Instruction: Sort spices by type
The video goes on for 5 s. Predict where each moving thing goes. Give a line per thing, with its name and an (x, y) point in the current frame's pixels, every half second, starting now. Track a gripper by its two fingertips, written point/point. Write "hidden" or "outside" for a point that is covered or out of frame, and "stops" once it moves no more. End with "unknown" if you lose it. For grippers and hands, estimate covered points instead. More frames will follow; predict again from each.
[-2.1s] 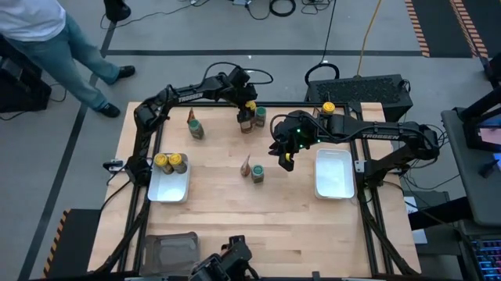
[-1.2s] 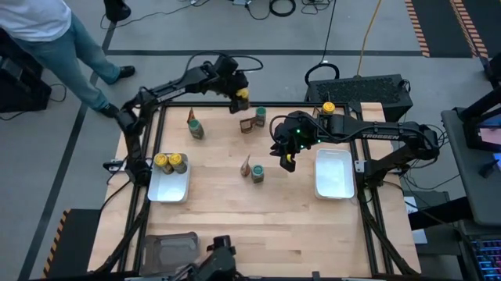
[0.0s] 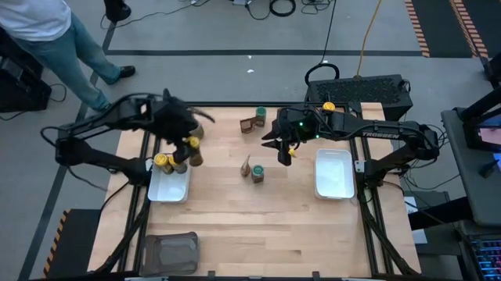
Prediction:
yellow-capped spice jar: (194, 152) (182, 169) hidden hidden hidden hidden hidden hidden (180, 174) stops
robot's left gripper: (193, 140)/(197, 151) (179, 159)/(185, 169) (176, 165)/(180, 176) (178, 162)/(183, 174) (180, 161)/(184, 173) (179, 162)/(184, 174) (179, 162)/(184, 175) (179, 163)/(183, 176) (188, 156)/(193, 170) (205, 138)/(211, 151) (215, 125)/(220, 137)
robot's right gripper: (262, 144)/(262, 139) (258, 140)/(258, 136) (258, 140)/(258, 136) (258, 140)/(259, 136) (259, 141)/(259, 136) (260, 142)/(260, 137) (260, 142)/(260, 137) (260, 142)/(260, 137) (260, 137)/(261, 133) (271, 123)/(272, 119) (304, 98)/(311, 94)

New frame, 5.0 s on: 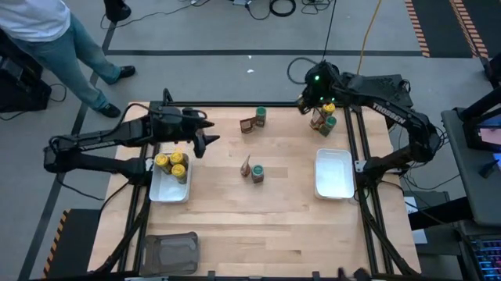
yellow-capped spice jar: (326, 113) (326, 113) (326, 113) (327, 114) (327, 115) (328, 116) (328, 116) (327, 116) (325, 103) (316, 94) (293, 104)
robot's right gripper: (304, 98)/(311, 94) (321, 93)/(332, 89) (321, 103)/(332, 100) (322, 109)/(333, 107) (323, 113)/(334, 110) (325, 117)/(335, 114) (325, 116)/(334, 113) (324, 113)/(333, 110) (321, 99)/(331, 96) (310, 88)/(319, 85) (291, 101)/(300, 96)

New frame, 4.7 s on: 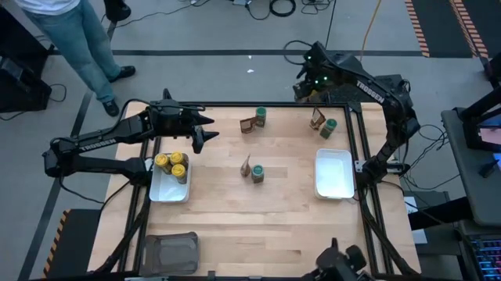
yellow-capped spice jar: (306, 95) (284, 110) (276, 126) (278, 133) (279, 140) (281, 143) stops
robot's left gripper: (215, 122)/(219, 133) (215, 123)/(220, 134) (215, 123)/(220, 134) (216, 125)/(220, 136) (221, 127)/(225, 138) (224, 128)/(227, 140) (224, 128)/(227, 140) (224, 128)/(227, 140) (250, 132)/(252, 143) (282, 128)/(284, 141) (290, 129)/(293, 144)
robot's right gripper: (302, 92)/(311, 88) (285, 108)/(293, 103) (278, 123)/(286, 117) (280, 136)/(288, 130) (279, 139)/(287, 133) (278, 146)/(287, 139) (277, 144)/(287, 137) (271, 133)/(280, 125) (286, 111)/(296, 103) (307, 103)/(319, 95) (310, 106)/(321, 98)

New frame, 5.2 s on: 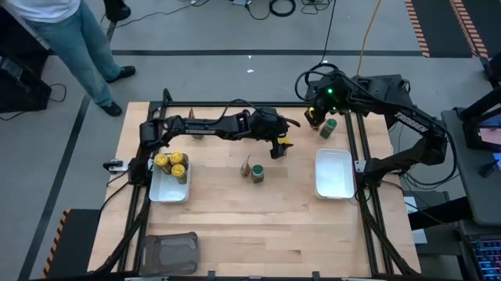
yellow-capped spice jar: (282, 146) (282, 146) (282, 146) (282, 146) (284, 143) (265, 136) (225, 144) (189, 155) (177, 162) (171, 167) (166, 172)
robot's left gripper: (289, 127)/(293, 145) (288, 131)/(292, 150) (286, 135)/(291, 153) (286, 136)/(290, 151) (286, 135)/(289, 146) (270, 121)/(274, 133) (228, 131)/(235, 143) (186, 146)/(196, 155) (170, 150)/(180, 159) (165, 159)/(175, 167) (167, 163)/(175, 173)
robot's right gripper: (309, 108)/(320, 99) (308, 105)/(319, 96) (309, 105)/(321, 96) (311, 103)/(322, 94) (311, 103)/(322, 94) (311, 103)/(322, 94) (304, 103)/(314, 92) (296, 104)/(306, 96) (284, 116)/(294, 108) (277, 124)/(287, 117) (275, 125)/(285, 117)

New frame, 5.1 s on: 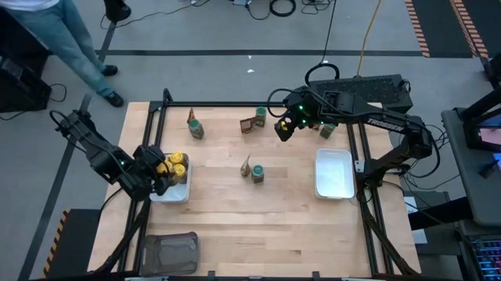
robot's left gripper: (168, 164)/(175, 174) (164, 168)/(171, 179) (165, 167)/(174, 177) (168, 169)/(176, 179) (167, 171)/(176, 179) (167, 170)/(178, 179) (167, 172)/(179, 183) (165, 161)/(177, 173) (179, 176)/(186, 190) (182, 193)/(184, 199) (201, 181)/(201, 181)

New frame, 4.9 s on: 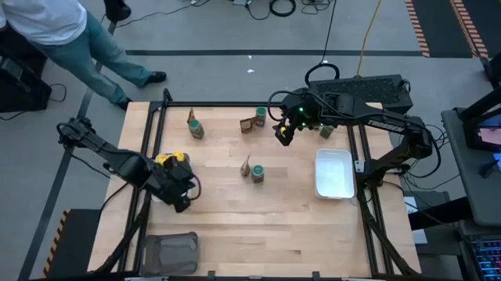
robot's left gripper: (196, 185)/(196, 186) (218, 162)/(218, 163) (207, 132)/(210, 135) (203, 118)/(204, 130) (203, 119)/(199, 130) (201, 117)/(197, 128) (200, 117)/(197, 129) (199, 114)/(196, 131) (197, 117)/(193, 133) stops
robot's right gripper: (273, 127)/(281, 116) (279, 125)/(286, 113) (283, 119)/(288, 107) (277, 113)/(285, 103) (277, 122)/(285, 112) stops

